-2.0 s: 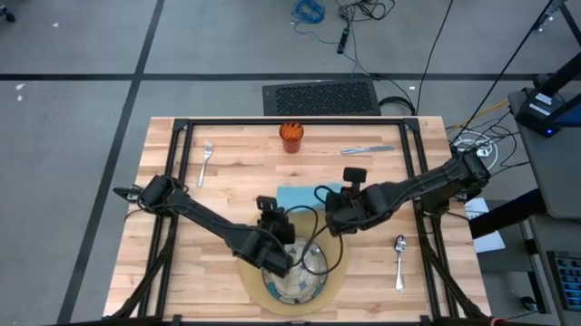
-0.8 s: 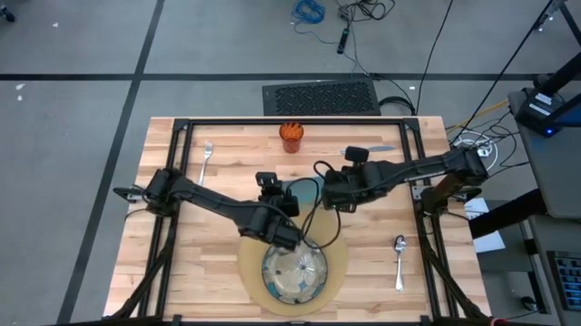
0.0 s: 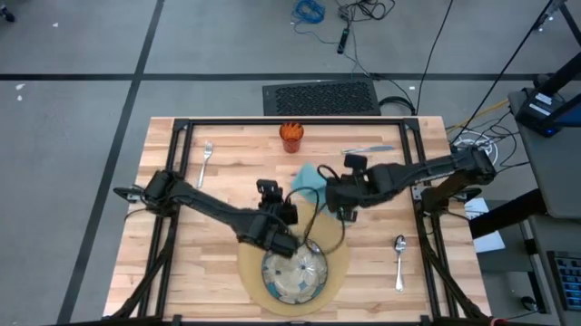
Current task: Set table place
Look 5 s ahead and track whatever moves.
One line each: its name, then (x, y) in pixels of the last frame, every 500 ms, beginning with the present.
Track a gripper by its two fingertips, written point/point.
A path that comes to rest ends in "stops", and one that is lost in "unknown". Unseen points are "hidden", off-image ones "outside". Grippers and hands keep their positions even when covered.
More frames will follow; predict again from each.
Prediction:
light blue napkin: (314, 188) (320, 197) (322, 197) (324, 197) (324, 197) (324, 193) (324, 193) (323, 193) (324, 193) (324, 193) (321, 197)
robot's left gripper: (281, 187)/(281, 187) (310, 233)/(310, 233) (322, 216)/(326, 225) (340, 204)/(346, 214) (343, 186)/(350, 196) (332, 177)/(339, 186) (327, 176)/(335, 185) (318, 180)/(325, 188) (317, 182)/(323, 191) (322, 187)/(322, 188) (312, 185)/(312, 185)
robot's right gripper: (339, 184)/(339, 184) (349, 188)/(349, 188) (353, 187)/(353, 187) stops

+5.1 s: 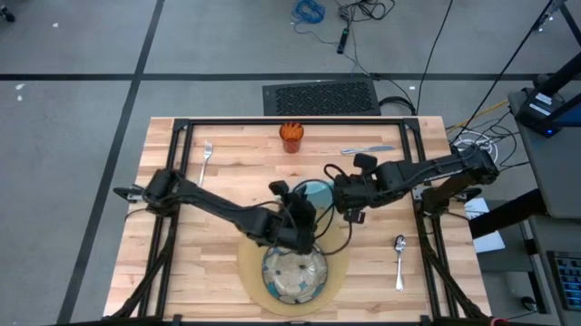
light blue napkin: (320, 198) (312, 214) (304, 208) (300, 199) stops
robot's left gripper: (308, 186)/(308, 186) (296, 209)/(296, 209) (286, 192)/(286, 192) (281, 180)/(281, 180) (285, 176)/(285, 176) (286, 166)/(286, 166) (287, 160)/(287, 160) (280, 174)/(280, 174) (282, 179)/(282, 179) stops
robot's right gripper: (348, 187)/(348, 187) (342, 203)/(342, 203) (332, 187)/(332, 187) (328, 181)/(328, 181) (325, 190)/(325, 190) (333, 174)/(333, 174) (332, 167)/(332, 167) (327, 186)/(327, 186) (325, 198)/(325, 198) (321, 203)/(321, 203) (322, 209)/(325, 200)

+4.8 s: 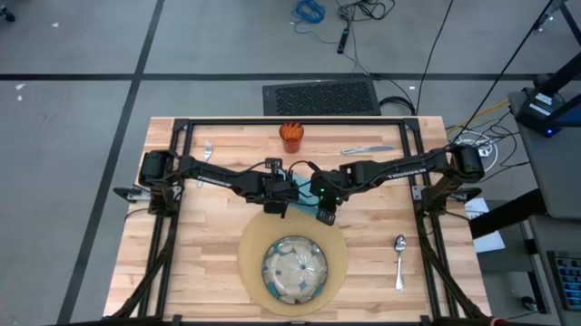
light blue napkin: (300, 195) (300, 195) (300, 195) (300, 195) (300, 195) (300, 195) (294, 186) (264, 186) (258, 195) stops
robot's left gripper: (282, 179)/(282, 179) (279, 191)/(279, 191) (272, 187)/(272, 194) (266, 182)/(266, 192) (296, 190)/(295, 200) (300, 186)/(299, 195) (293, 181)/(292, 190) (256, 178)/(260, 187) (259, 191)/(261, 200) (250, 193)/(253, 202) (254, 186)/(257, 195)
robot's right gripper: (319, 208)/(322, 202) (322, 200)/(324, 193) (330, 194)/(332, 187) (342, 179)/(346, 171) (357, 179)/(361, 172) (357, 182)/(361, 174) (357, 182)/(361, 174) (356, 182)/(360, 174) (356, 189)/(359, 181) (352, 191)/(355, 183) (348, 191)/(351, 183)

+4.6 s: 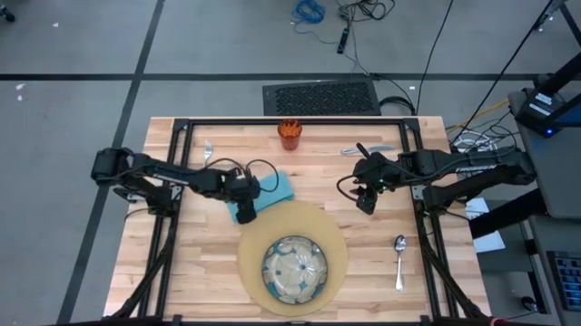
light blue napkin: (259, 197) (259, 197) (259, 197) (249, 200) (231, 222) (221, 249) (221, 259) (219, 267) stops
robot's left gripper: (250, 192)/(253, 201) (255, 186)/(258, 195) (256, 190)/(259, 199) (245, 200)/(247, 203) (223, 221)/(226, 224) (213, 251)/(217, 253) (211, 266)/(215, 266) (214, 266)/(218, 266) (210, 269)/(214, 270) (211, 266)/(214, 267) (219, 221)/(223, 224)

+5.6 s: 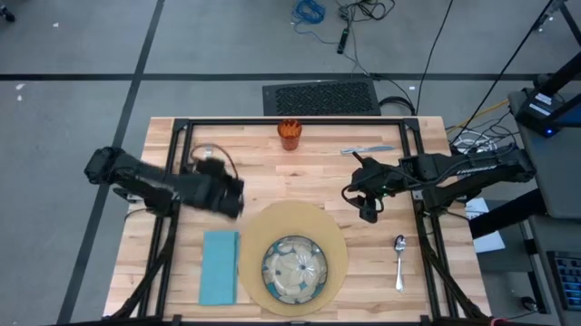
silver fork: (205, 164) (205, 164) (205, 164) (205, 164) (205, 164) (204, 164) (204, 163) (204, 169) (206, 178) (215, 204) (214, 246)
robot's left gripper: (213, 166)/(224, 170) (212, 142)/(222, 146) (198, 165)/(208, 169) (201, 163)/(211, 166) (201, 163)/(211, 166) (205, 164)/(212, 166) (206, 164)/(208, 165) (206, 160)/(206, 160) (204, 174)/(204, 174) (219, 201)/(219, 201) (218, 245)/(218, 245)

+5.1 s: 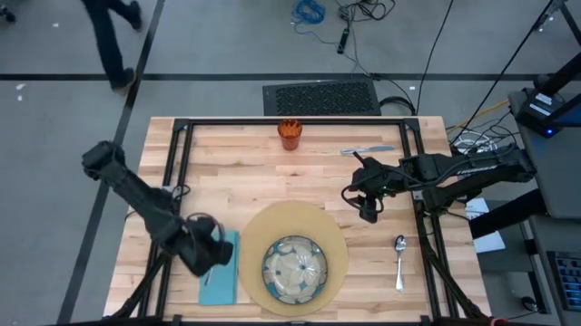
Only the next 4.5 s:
robot's left gripper: (217, 252)/(217, 252) (214, 261)/(214, 261) (216, 262)/(216, 262) (217, 262)/(218, 262) (214, 261)/(220, 262) (232, 217)/(238, 222) (246, 177)/(252, 182) (281, 175)/(283, 181) (276, 158)/(279, 163) (275, 159)/(279, 165)
robot's right gripper: (348, 200)/(349, 191) (347, 200)/(347, 191) (347, 200)/(348, 191) (348, 200)/(348, 191) (348, 200)/(348, 191) (345, 203)/(346, 195) (363, 196)/(368, 189) (362, 156)/(365, 152) (365, 154)/(369, 149) (360, 147)/(365, 141)

